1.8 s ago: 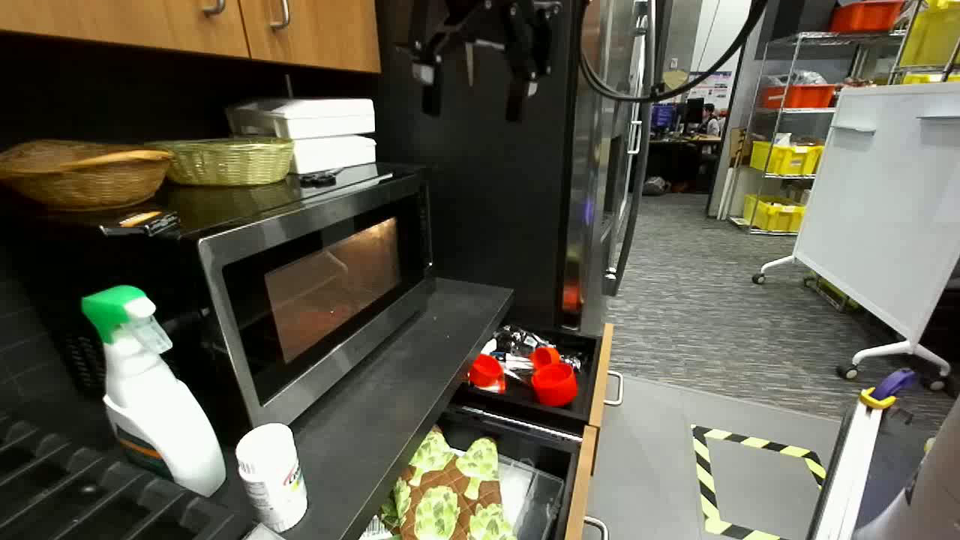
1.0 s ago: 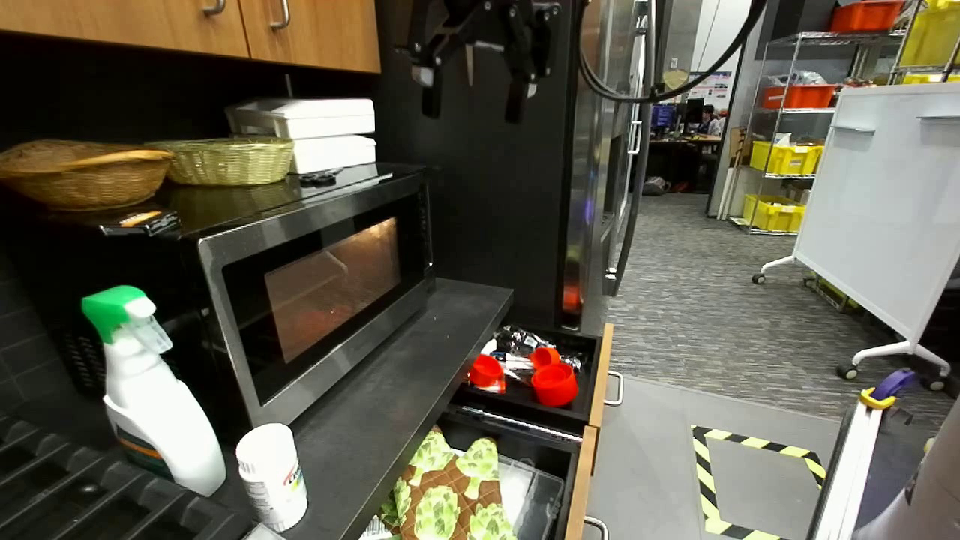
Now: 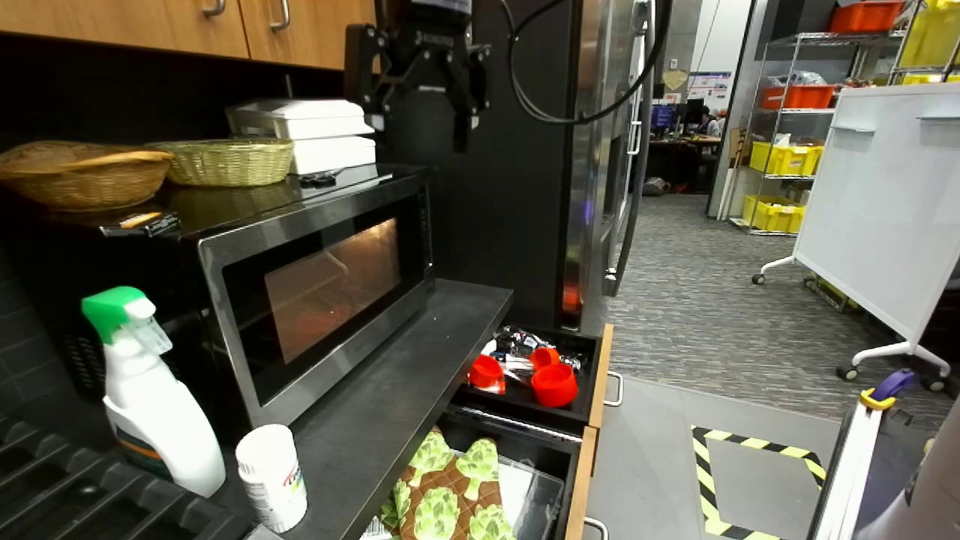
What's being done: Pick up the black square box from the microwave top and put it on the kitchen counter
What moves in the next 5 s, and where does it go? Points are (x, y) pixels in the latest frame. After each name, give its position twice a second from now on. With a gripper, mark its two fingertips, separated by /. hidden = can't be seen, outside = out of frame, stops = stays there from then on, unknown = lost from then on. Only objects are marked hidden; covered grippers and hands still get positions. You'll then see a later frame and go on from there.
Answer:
black two-finger gripper: (381, 152)/(461, 152) (334, 158)/(412, 155) (286, 165)/(364, 159) (242, 174)/(319, 167) (204, 187)/(283, 180) (194, 191)/(270, 183) (180, 201)/(255, 191) (160, 219)/(234, 205) (148, 235)/(216, 212) (151, 238)/(212, 212) (139, 224)/(201, 199)

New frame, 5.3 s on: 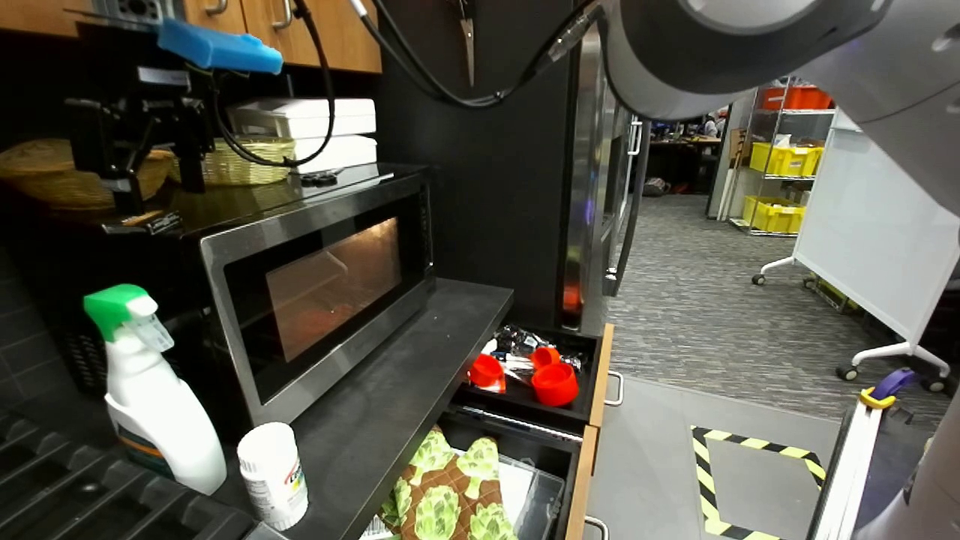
black square box: (141, 224) (141, 224) (141, 224) (144, 222) (152, 218) (163, 216) (175, 215) (188, 201) (199, 182) (210, 165) (226, 146)
black two-finger gripper: (132, 216)/(195, 192) (130, 230)/(194, 208) (128, 244)/(192, 224) (140, 242)/(186, 222) (148, 236)/(181, 217) (158, 233)/(190, 214) (168, 230)/(201, 212) (179, 213)/(214, 196) (186, 193)/(224, 179) (193, 176)/(236, 164) (207, 157)/(251, 147)

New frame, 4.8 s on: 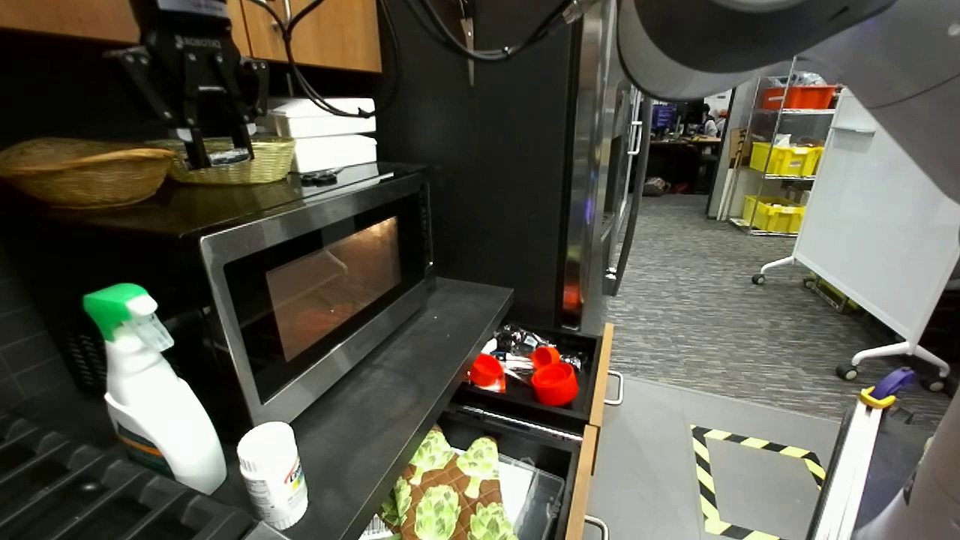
black square box: (219, 156) (236, 131) (251, 125) (263, 126) (268, 139) (275, 152) (290, 167) (301, 182) (279, 172) (278, 161) (285, 162)
black two-finger gripper: (199, 168)/(245, 158) (218, 140)/(261, 131) (232, 134)/(274, 126) (246, 135)/(286, 127) (252, 147)/(289, 139) (258, 159)/(294, 153) (273, 175)/(308, 168) (281, 191)/(318, 184) (258, 179)/(297, 174) (257, 168)/(299, 167) (265, 169)/(305, 169)

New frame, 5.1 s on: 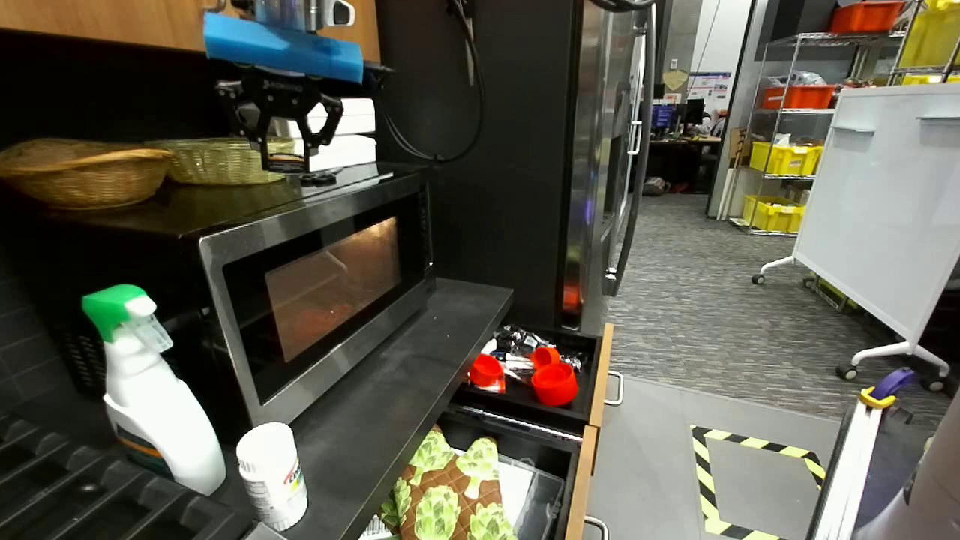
black square box: (286, 162) (294, 154) (317, 149) (355, 161) (393, 185) (422, 224) (439, 260) (437, 285) (434, 309) (425, 320) (417, 332)
black two-finger gripper: (266, 170)/(306, 170) (273, 162)/(315, 165) (298, 155)/(338, 158) (334, 167)/(375, 170) (372, 191)/(414, 194) (403, 229)/(442, 233) (421, 264)/(457, 269) (418, 291)/(456, 294) (415, 315)/(453, 318) (408, 327)/(443, 327) (401, 339)/(434, 336)

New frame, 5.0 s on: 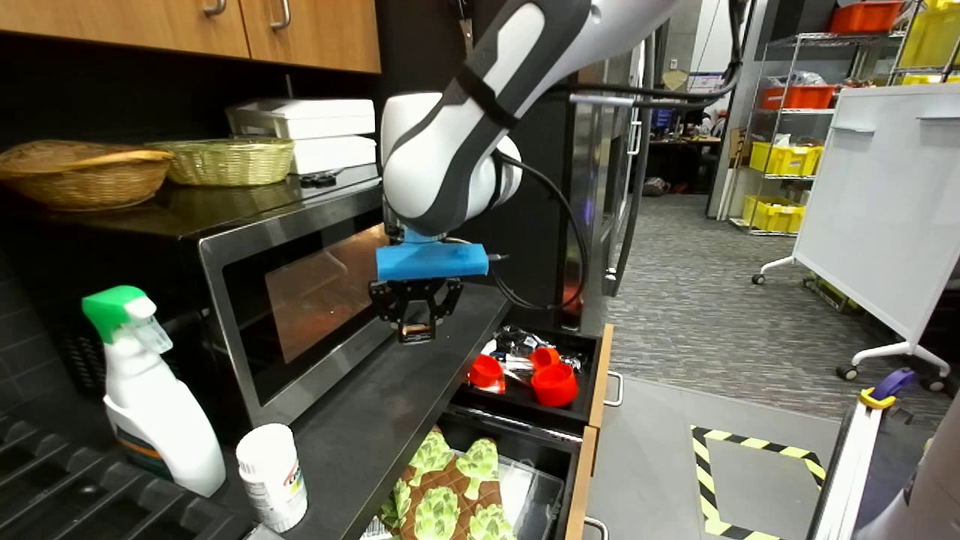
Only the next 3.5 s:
black square box: (417, 332) (427, 338) (436, 345) (445, 353) (437, 327) (435, 297) (434, 320) (434, 336)
black two-finger gripper: (401, 339)/(434, 336) (411, 347)/(443, 342) (422, 354)/(452, 349) (431, 362)/(460, 356) (424, 335)/(452, 330) (418, 293)/(449, 290) (403, 263)/(444, 260) (393, 243)/(441, 240)

